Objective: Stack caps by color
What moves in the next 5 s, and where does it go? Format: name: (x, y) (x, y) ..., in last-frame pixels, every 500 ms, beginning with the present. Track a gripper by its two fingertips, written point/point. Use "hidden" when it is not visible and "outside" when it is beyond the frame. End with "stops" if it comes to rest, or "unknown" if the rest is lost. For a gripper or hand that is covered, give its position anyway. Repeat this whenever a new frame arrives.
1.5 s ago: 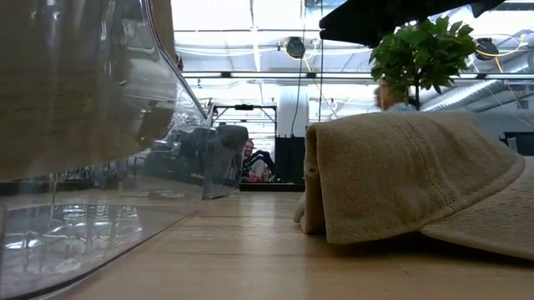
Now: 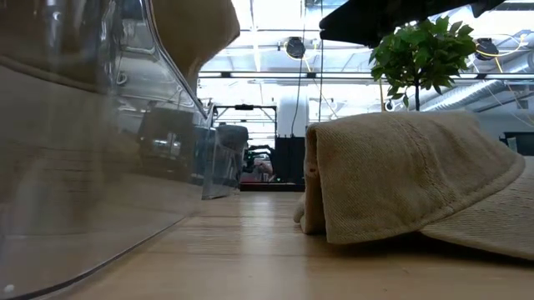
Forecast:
tan baseball cap: (92, 104) (88, 118) (88, 125) (88, 125) (100, 128) (151, 142) (154, 163) (144, 167) (138, 169) stops
clear plastic cap holder: (83, 142) (83, 142) (83, 142) (83, 142) (88, 142) (112, 144) (129, 146) (126, 146) stops
robot's left gripper: outside (129, 6)/outside (88, 21)/outside outside outside (112, 66)/(112, 66) (123, 137)/(123, 137) (117, 128)/(117, 127) outside outside outside
robot's right gripper: (321, 26)/(322, 36) (322, 29)/(323, 39) (322, 30)/(323, 40) (322, 31)/(323, 40) (322, 31)/(323, 40) (323, 33)/(324, 42) (324, 36)/(325, 45) (324, 36)/(325, 45) (325, 38)/(325, 46) (341, 44)/(340, 52) (395, 108)/(398, 113)

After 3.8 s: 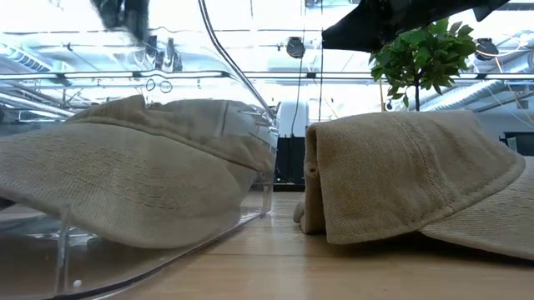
tan baseball cap: hidden hidden hidden hidden hidden (335, 175) (318, 176) (307, 177) (307, 177) (300, 176) (294, 176)
robot's left gripper: (159, 42)/(159, 40) outside outside outside stops
robot's right gripper: (324, 37)/(325, 45) (331, 42)/(331, 50) (370, 73)/(368, 79) (431, 143)/(437, 148) (449, 163)/(459, 168) (414, 169)/(426, 182) (396, 146)/(403, 166) (398, 154)/(405, 172) (390, 167)/(399, 183) (381, 161)/(389, 179) (362, 163)/(370, 178)

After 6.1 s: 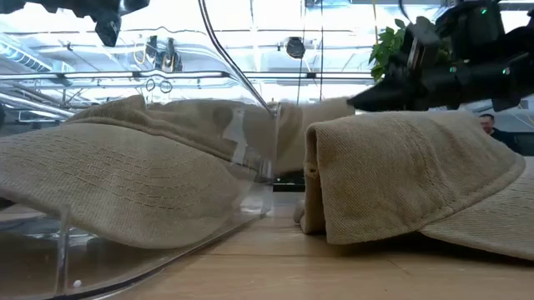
tan baseball cap: (290, 137) (284, 77) (280, 42) (269, 28) (265, 22) (264, 20) (262, 19) (257, 27) (247, 30) (236, 16) (229, 8)
robot's left gripper: outside outside outside outside (198, 16)/(199, 5) (218, 24)/outside outside outside outside outside outside
robot's right gripper: (349, 104)/(349, 104) (355, 41)/(355, 41) (338, 14)/(338, 14) outside outside outside outside outside (335, 30)/(334, 34) (332, 33)/(332, 38) (332, 34)/(332, 37)

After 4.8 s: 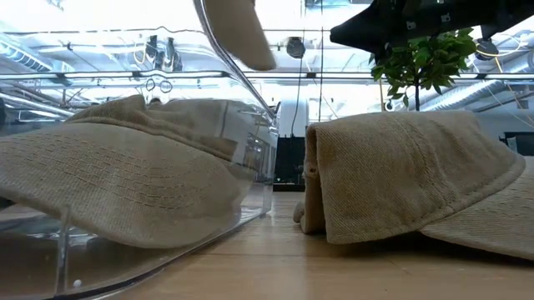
tan baseball cap: (229, 8) hidden (221, 0) (223, 0) (225, 0) (232, 0) (233, 15) (248, 16) (276, 2) (212, 0) (139, 7)
robot's right gripper: (332, 34)/(332, 38) (332, 27)/(331, 29) (313, 22)/(308, 32) outside outside outside outside outside outside outside outside

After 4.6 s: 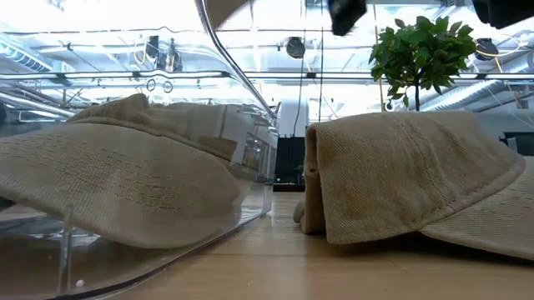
tan baseball cap: (196, 0) (125, 8) (83, 10) (100, 37) (112, 57) (124, 76) (133, 92) stops

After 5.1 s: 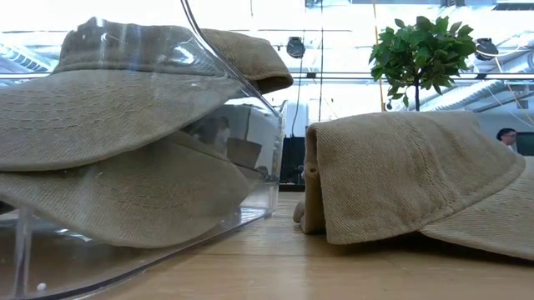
tan baseball cap: (133, 92) (133, 92) (133, 92) (137, 107) (141, 127) stops
tan baseball cap: (426, 182) (426, 182) (426, 182) (426, 182) (426, 182) (426, 182) (426, 182) (426, 182) (426, 182) (426, 189) (426, 197)
robot's right gripper: outside outside outside outside (222, 164)/(222, 164) (238, 2)/(238, 2) outside outside (475, 50)/(412, 86) (425, 68)/(396, 97) (448, 196)/(410, 196)

